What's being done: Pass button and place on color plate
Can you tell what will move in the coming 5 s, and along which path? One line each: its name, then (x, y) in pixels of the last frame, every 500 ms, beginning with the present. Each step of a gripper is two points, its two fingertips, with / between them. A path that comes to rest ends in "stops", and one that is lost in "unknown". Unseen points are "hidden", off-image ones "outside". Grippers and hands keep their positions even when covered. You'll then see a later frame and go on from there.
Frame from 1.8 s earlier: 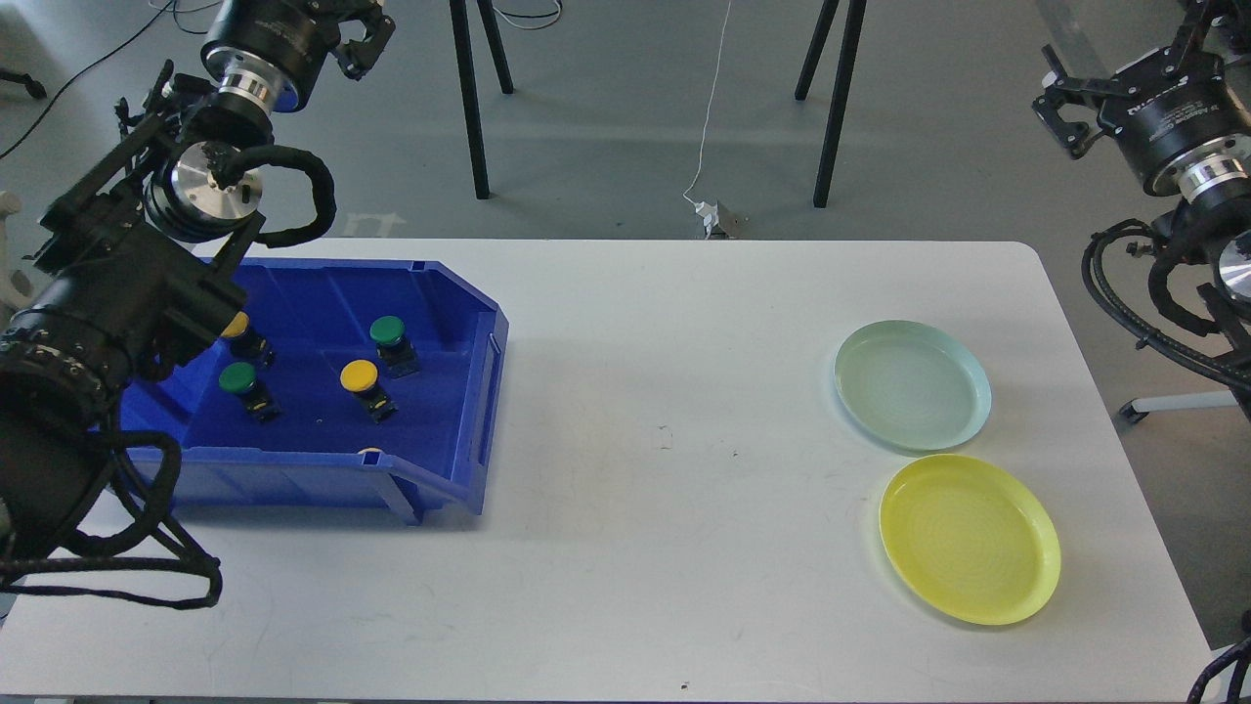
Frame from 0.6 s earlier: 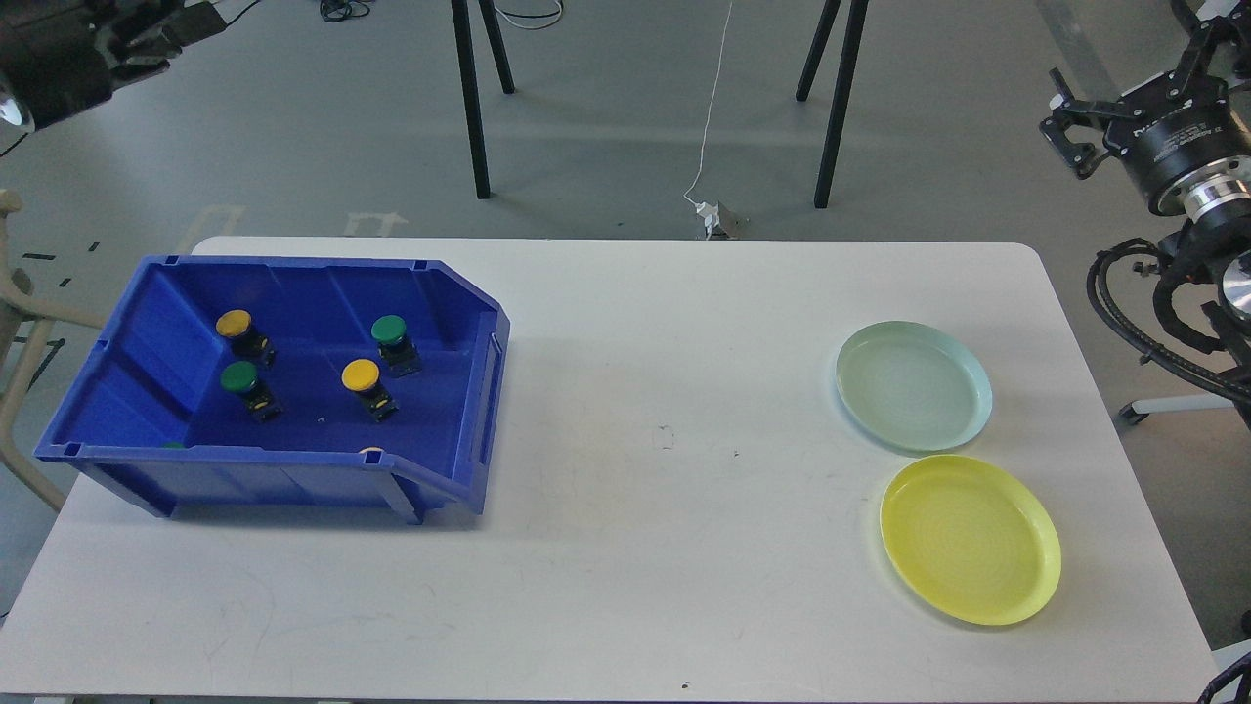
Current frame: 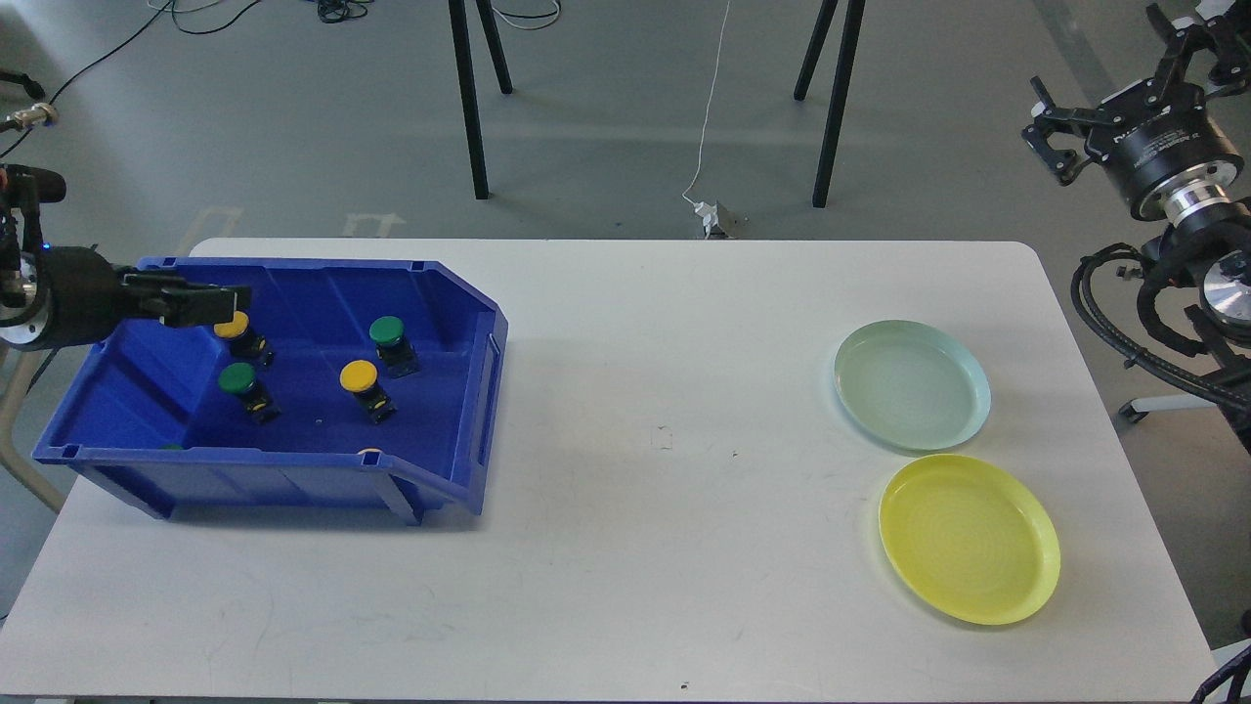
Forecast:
green push button: (246, 389) (246, 389) (246, 389) (248, 389) (246, 388) (242, 378) (229, 330) (226, 218) hidden hidden (702, 115)
robot's left gripper: (237, 298)/(168, 288) (277, 352)/(213, 346) (268, 386)/(206, 376) (263, 384)/(206, 375) (243, 390)/(209, 386) (253, 389)/(226, 385) (226, 378)/(198, 374) (200, 225)/(169, 219) outside (659, 94)/(640, 104) (678, 114)/(659, 124)
robot's right gripper: (1146, 10)/(1040, 75) (1137, 14)/(1033, 78) (1112, 32)/(1014, 98) (1114, 34)/(1016, 100) (1102, 38)/(1005, 103) (1102, 38)/(1005, 103) (1103, 37)/(1006, 102) (1101, 29)/(1005, 95) outside/(1040, 40) (880, 67)/(825, 153) (778, 98)/(732, 176)

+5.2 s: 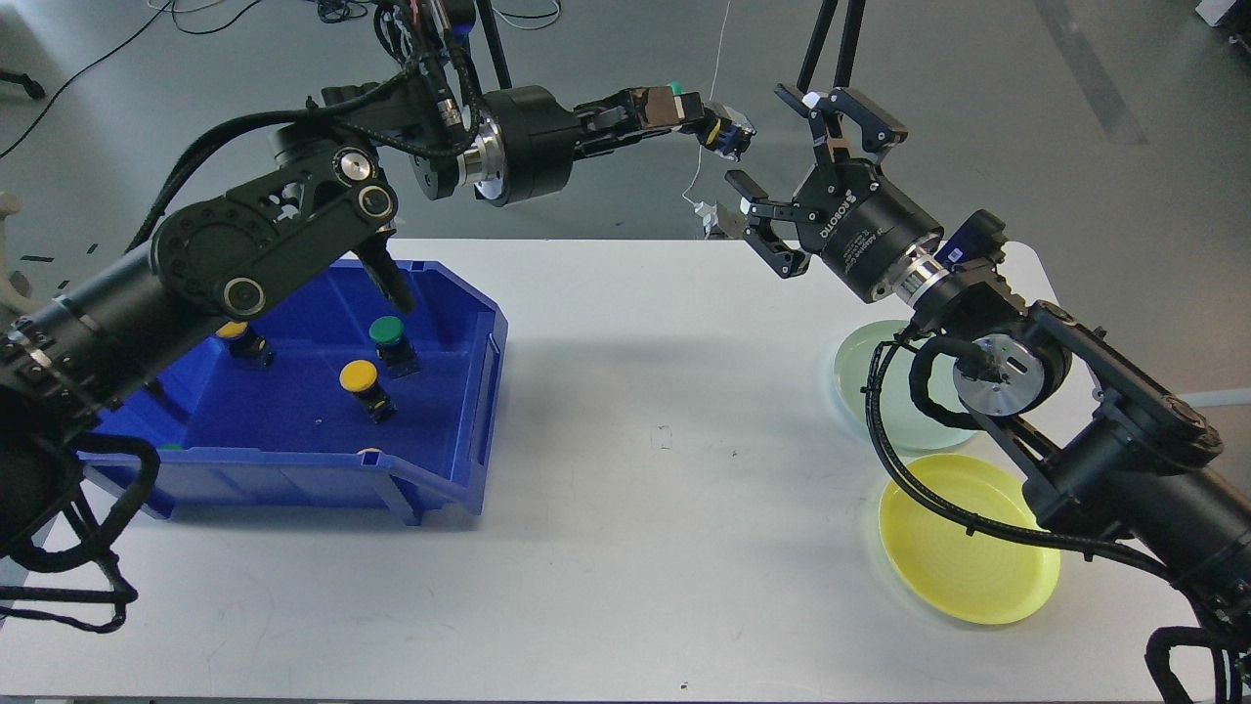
green push button: (708, 119) (709, 122) (711, 125) (706, 133) (867, 257) (918, 371) (909, 379) (905, 370) stops
robot's left gripper: (685, 121)/(666, 130) (688, 123)/(669, 132) (691, 122)/(665, 135) (708, 92)/(654, 125) outside/(577, 59) outside/(537, 52) outside/(536, 55) outside/(525, 38) (412, 74)/(370, 122) (387, 282)/(325, 256) (372, 363)/(317, 342)
robot's right gripper: (774, 92)/(734, 161) (742, 103)/(711, 156) (715, 120)/(705, 138) (724, 122)/(714, 140) (881, 251)/(875, 267) (933, 363)/(928, 380) (936, 349)/(924, 398) (1008, 250)/(970, 322) (1155, 30)/(1057, 109) (1126, 33)/(1027, 108) (1104, 36)/(1006, 110)

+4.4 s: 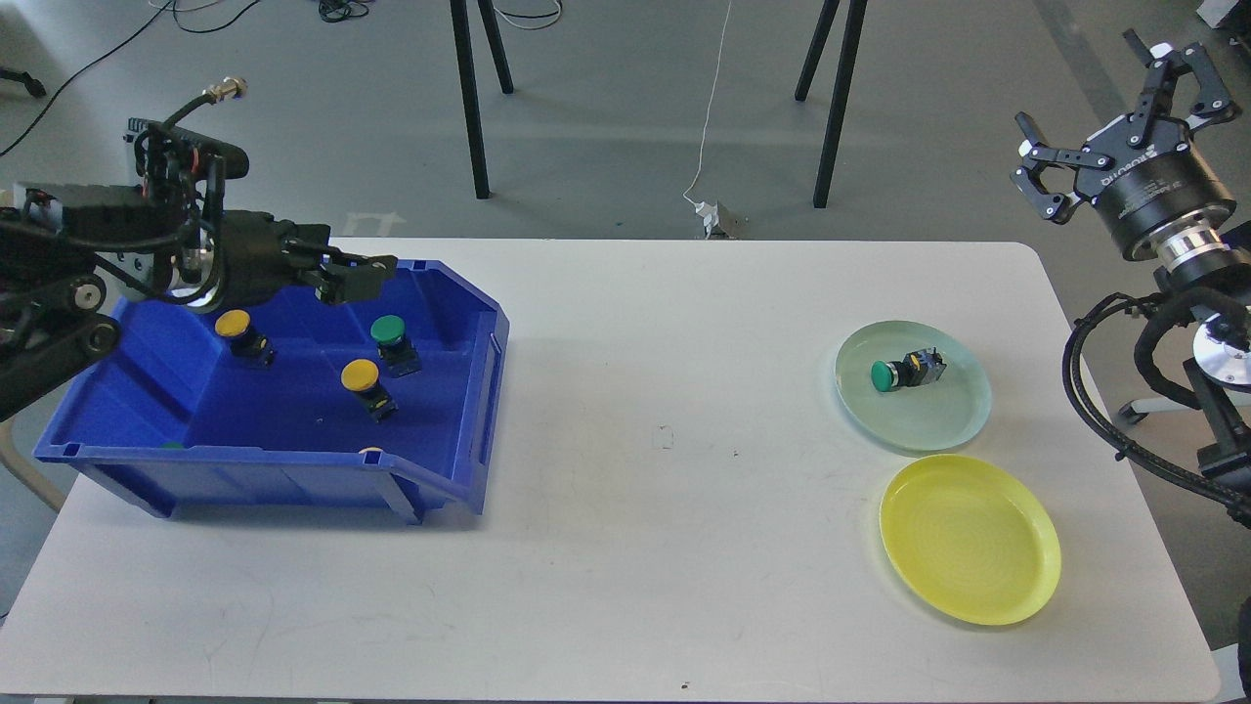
yellow push button: (366, 387) (366, 387) (367, 387) (367, 385) (360, 379) (354, 374) (416, 315) (595, 184) (713, 189) (740, 198) (740, 194)
robot's left gripper: (382, 261)/(319, 237) (376, 363)/(322, 340) (385, 376)/(331, 356) (375, 385)/(324, 368) (368, 383)/(341, 374) (365, 376)/(339, 366) (347, 280)/(317, 267) (570, 148)/(545, 149) (716, 188)/(693, 192) (728, 190)/(704, 194) (729, 189)/(704, 194)
robot's right gripper: (1125, 34)/(1026, 108) (1112, 35)/(1013, 109) (1098, 38)/(1001, 111) (1100, 39)/(1003, 111) (1099, 44)/(1003, 116) (1097, 46)/(1001, 118) (1102, 49)/(1006, 121) (1069, 91)/(982, 168) (868, 169)/(806, 244) (788, 175)/(745, 239) (759, 177)/(746, 196)

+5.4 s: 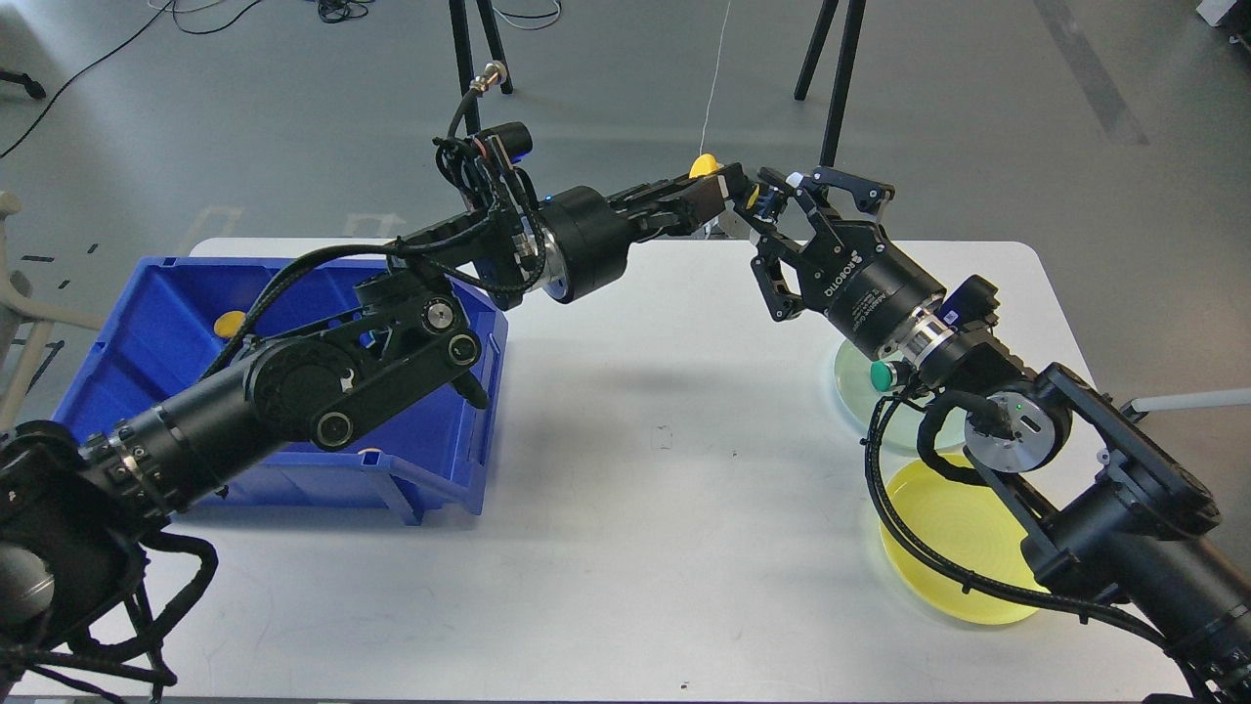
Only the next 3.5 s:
yellow push button: (739, 192) (844, 234) (953, 348) (988, 490) (981, 518) stops
robot's left gripper: (734, 189)/(694, 196) (731, 133)/(673, 154) outside/(605, 66) outside/(434, 26) outside/(422, 11) outside outside/(356, 15) unknown
robot's right gripper: (758, 174)/(746, 192) (803, 166)/(790, 185) (1004, 351)/(997, 371) (1008, 513)/(1005, 536) (1008, 491)/(996, 553) (1159, 224)/(1090, 306) outside/(1062, 57) unknown

